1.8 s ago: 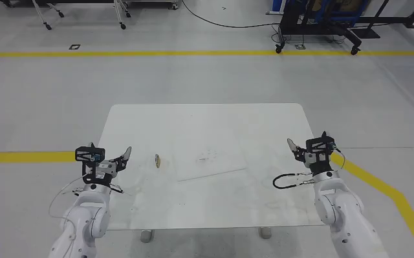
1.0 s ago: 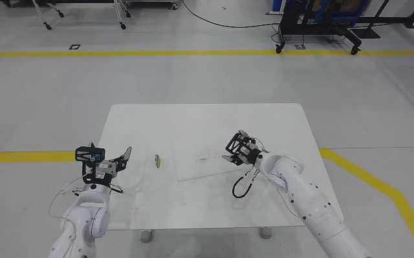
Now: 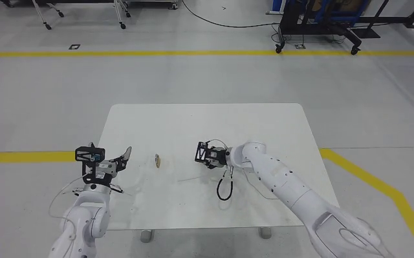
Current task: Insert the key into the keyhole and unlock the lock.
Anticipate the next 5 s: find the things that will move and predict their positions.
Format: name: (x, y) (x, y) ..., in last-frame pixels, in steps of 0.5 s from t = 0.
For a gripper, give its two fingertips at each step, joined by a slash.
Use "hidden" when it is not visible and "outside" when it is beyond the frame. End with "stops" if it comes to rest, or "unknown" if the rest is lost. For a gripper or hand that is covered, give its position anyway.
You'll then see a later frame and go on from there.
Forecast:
small silver key: hidden (206, 143) (216, 138) (219, 137) (212, 138) (204, 139) (196, 140) stops
robot's left gripper: (92, 144)/(134, 148) (92, 144)/(134, 148) (92, 144)/(134, 148) (93, 143)/(134, 146) (159, 141)/(163, 130) (181, 148)/(186, 138) (190, 144)/(193, 142) (193, 145)/(194, 145) (190, 144)/(190, 144) (190, 144)/(190, 144) (192, 147)/(194, 145)
robot's right gripper: (199, 161)/(200, 155) (202, 144)/(202, 144) (218, 133)/(218, 133) (222, 130)/(222, 130) (214, 129)/(214, 129) (202, 133)/(202, 133) (197, 136)/(197, 136) (195, 139)/(195, 139) stops

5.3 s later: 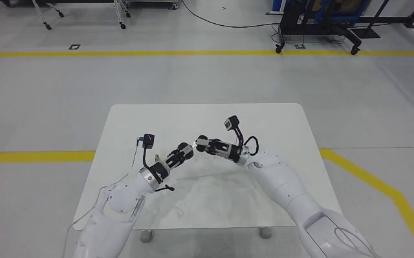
small silver key: (195, 143) (194, 152) (194, 160) (194, 162) (194, 163) (198, 156) stops
brass padlock: (157, 161) (157, 161) (157, 161) (157, 161) (157, 161) (157, 161) (157, 161) (157, 160) (156, 159) (161, 155) (164, 153)
robot's left gripper: (192, 146)/(192, 146) (188, 144)/(188, 144) (192, 161)/(193, 161) (193, 162)/(193, 162) (192, 161)/(193, 161) (138, 148)/(161, 151) (144, 157)/(167, 163) (153, 157)/(158, 158) (155, 158)/(155, 158) (159, 151)/(160, 151) (160, 146)/(161, 146)
robot's right gripper: (196, 141)/(196, 141) (201, 140)/(198, 147) (198, 155)/(197, 159) (196, 160)/(196, 162) (194, 162)/(194, 162) (203, 153)/(203, 153) stops

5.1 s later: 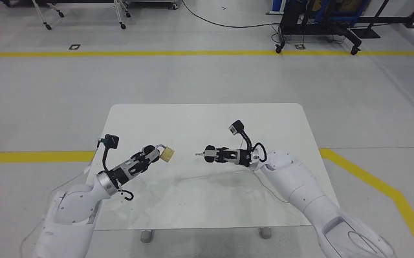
small silver key: (201, 154) (200, 147) (202, 140) (205, 140) (206, 140) (207, 140) (209, 140) (210, 139) (209, 134) (207, 133) (204, 133)
brass padlock: (165, 153) (170, 155) (175, 155) (182, 160) (182, 159) (182, 161) (181, 158) (181, 154) (174, 146) (179, 139) (184, 131)
robot's left gripper: (159, 150)/(160, 150) (168, 153)/(169, 153) (176, 157)/(177, 157) (182, 158)/(183, 158) (182, 157)/(182, 158) (177, 152)/(188, 160) (184, 155)/(184, 156) (182, 147)/(182, 147) (175, 140)/(175, 140) (182, 133)/(182, 133) (181, 129)/(180, 128)
robot's right gripper: (203, 153)/(203, 153) (202, 144)/(202, 144) (204, 140)/(204, 140) (208, 139)/(208, 139) (209, 140)/(209, 140) (210, 140)/(210, 140) (212, 139)/(212, 139) (214, 139)/(214, 139) (212, 133)/(212, 133) (212, 129)/(212, 129) (210, 130)/(210, 130)

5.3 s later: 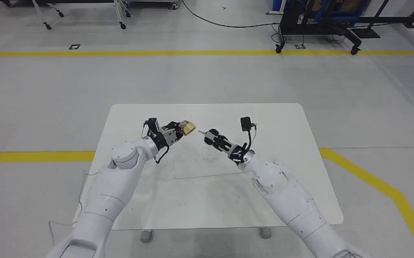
robot's left gripper: (189, 122)/(189, 122) (187, 117)/(187, 117) (190, 119)/(190, 119) (191, 120)/(191, 120) (191, 120)/(191, 120) (192, 121)/(192, 121) (192, 121)/(192, 121) (192, 121)/(192, 121) (184, 116)/(184, 115) (188, 118)/(188, 118) (188, 118)/(188, 118)

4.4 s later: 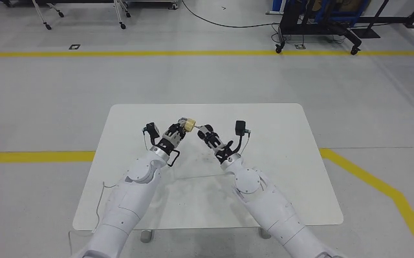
small silver key: (198, 127) (198, 127) (198, 127) (198, 130) (197, 138) (197, 137) (198, 135) (199, 135) (199, 135) (198, 133) (196, 132)
robot's left gripper: (188, 118)/(188, 118) (188, 119)/(188, 119) (189, 119)/(189, 119) (188, 119)/(188, 118) (187, 118)/(187, 118) (190, 120)/(190, 120) (191, 121)/(191, 121) (193, 122)/(193, 121) (195, 123)/(195, 123) (195, 123)/(195, 123) (188, 117)/(188, 117)
robot's right gripper: (201, 126)/(201, 127) (203, 127)/(203, 127) (202, 127)/(202, 127) (199, 129)/(199, 129) (199, 140)/(199, 141) (199, 137)/(199, 138) (200, 135)/(200, 135) (200, 134)/(201, 135) (199, 135)/(199, 135) (199, 131)/(203, 136) (202, 129)/(211, 141)

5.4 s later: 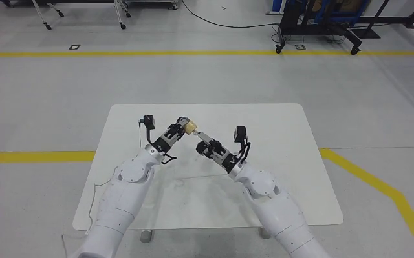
small silver key: (195, 132) (197, 131) (199, 130) (201, 130) (199, 132) (198, 136) (199, 136) (205, 135) (215, 142) (219, 152) (223, 154)
brass padlock: (188, 126) (190, 125) (192, 124) (193, 124) (192, 127) (192, 131) (194, 131) (200, 130) (210, 137) (214, 148) (217, 149)
robot's left gripper: (189, 118)/(189, 118) (189, 119)/(189, 119) (191, 120)/(191, 120) (191, 119)/(191, 119) (191, 119)/(191, 119) (193, 121)/(193, 121) (193, 121)/(193, 121) (195, 125)/(196, 121) (179, 120)/(177, 110) (171, 114)/(168, 104) (161, 110)/(166, 102)
robot's right gripper: (201, 132)/(200, 145) (196, 133)/(195, 137) (196, 132)/(196, 132) (202, 129)/(201, 130) (201, 127)/(197, 133) (201, 127)/(196, 137) (197, 133)/(197, 134) (202, 131)/(202, 131) (214, 143)/(214, 144) (215, 140)/(225, 155) (259, 106)/(266, 127)

